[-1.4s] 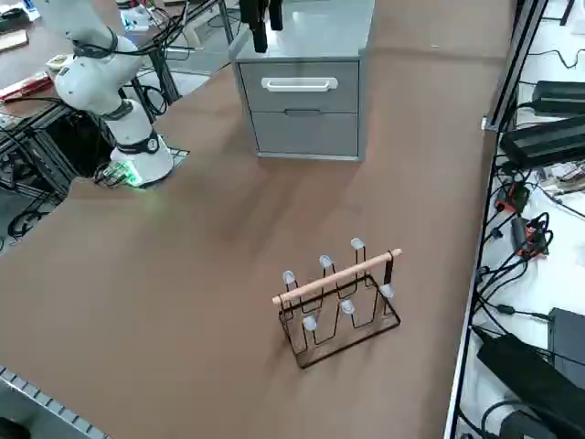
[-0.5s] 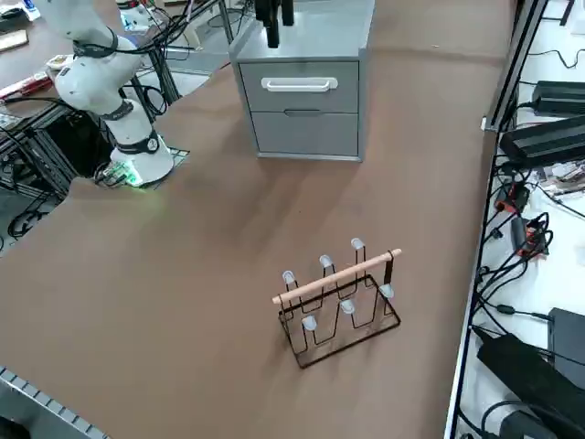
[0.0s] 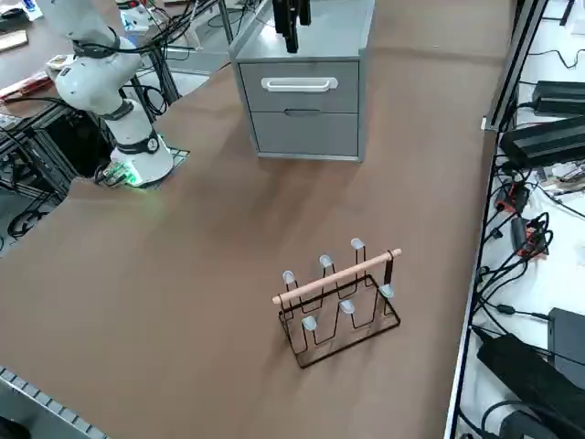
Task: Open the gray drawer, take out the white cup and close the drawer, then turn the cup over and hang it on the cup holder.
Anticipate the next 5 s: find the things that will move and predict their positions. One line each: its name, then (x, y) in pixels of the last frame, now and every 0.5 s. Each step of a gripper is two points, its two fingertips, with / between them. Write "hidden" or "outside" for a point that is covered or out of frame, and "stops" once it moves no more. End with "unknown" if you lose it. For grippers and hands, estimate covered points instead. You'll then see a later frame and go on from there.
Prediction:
gray drawer with white handle: (299, 85) (299, 85) (299, 85) (299, 85) (299, 85) (299, 85) (299, 85) (299, 85) (296, 91) (293, 98) (291, 104)
gripper: (293, 51)/(306, 24) (295, 74)/(309, 46) (295, 97)/(308, 71) (296, 104)/(305, 77) (297, 103)/(305, 74) (296, 107)/(303, 78) (298, 110)/(305, 81) (300, 115)/(305, 86) (299, 118)/(304, 89) (293, 137)/(296, 107) (286, 152)/(288, 122)

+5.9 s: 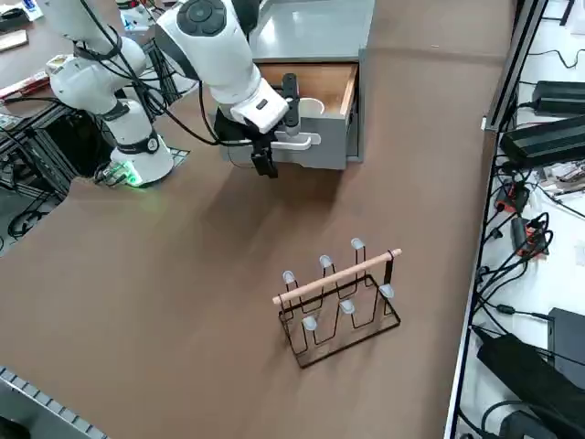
white cup with black handle: (303, 117) (303, 117) (303, 117) (303, 117) (303, 117) (303, 117) (305, 115) (310, 112) (314, 109) (290, 95) (267, 81)
gripper: (273, 176)/(273, 144) (273, 176)/(272, 144) (265, 153)/(266, 119) (292, 110)/(296, 79) (307, 86)/(306, 59) (312, 98)/(307, 73) (311, 112)/(304, 90) (312, 120)/(306, 105) (311, 110)/(311, 109) (300, 62)/(300, 61) (270, 58)/(269, 57)

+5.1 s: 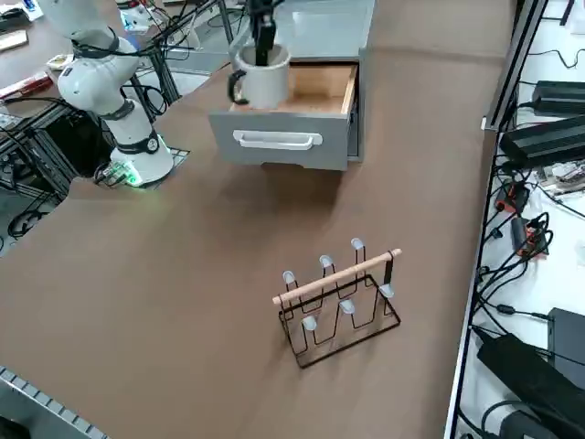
gray drawer with white handle: (284, 119) (284, 119) (284, 119) (284, 119) (284, 119) (284, 119) (284, 119) (284, 119) (284, 119) (289, 108) (294, 98)
white cup with black handle: (261, 78) (257, 150) (253, 222) (259, 236) (264, 249) stops
gripper: (261, 69)/(261, 68) (244, 148)/(244, 147) (248, 211)/(247, 209) (260, 229)/(259, 228) (261, 237)/(261, 235) (259, 241)/(258, 239) (262, 243)/(255, 220) (269, 207)/(258, 178) (281, 181)/(274, 164) (295, 156)/(294, 155) (308, 132)/(308, 132)

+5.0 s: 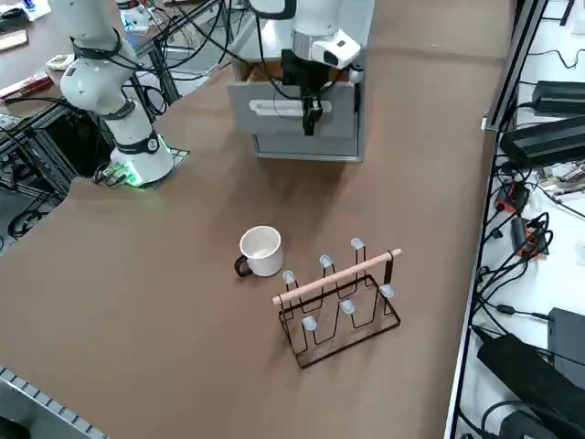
gray drawer with white handle: (294, 98) (296, 93) (298, 88) stops
gripper: (308, 132)/(308, 132) (311, 116)/(311, 115) (312, 108)/(312, 107) (313, 104)/(313, 103) (323, 91)/(323, 90) (326, 67)/(325, 58) (310, 74)/(311, 50) (278, 93)/(283, 67) (232, 162)/(231, 129) (226, 221)/(217, 188) (220, 264)/(207, 232)

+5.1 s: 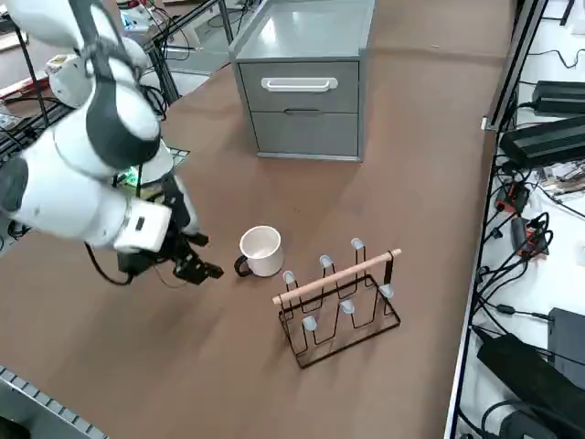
gripper: (220, 272)/(206, 240) (229, 275)/(215, 244) (234, 289)/(219, 258) (241, 282)/(224, 255) (247, 281)/(229, 255) (250, 275)/(232, 251) (250, 272)/(236, 253) (250, 271)/(239, 254) (251, 264)/(246, 258) (251, 261)/(247, 255) (218, 252)/(213, 246)

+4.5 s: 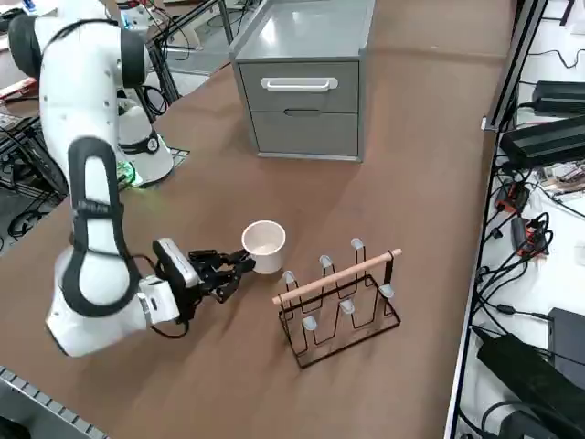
white cup with black handle: (262, 248) (262, 240) (262, 233) (261, 225) (276, 220) (287, 214) (285, 207) (284, 199) (292, 204) (300, 209) (304, 211)
gripper: (251, 261)/(247, 255) (218, 252)/(213, 246) (222, 219)/(215, 214) (252, 214)/(245, 210) (275, 202)/(269, 198) (281, 206)/(276, 201) (282, 198)/(278, 193) (280, 183)/(276, 179) (294, 181)/(290, 180) (302, 186)/(297, 186) (306, 189)/(299, 191)

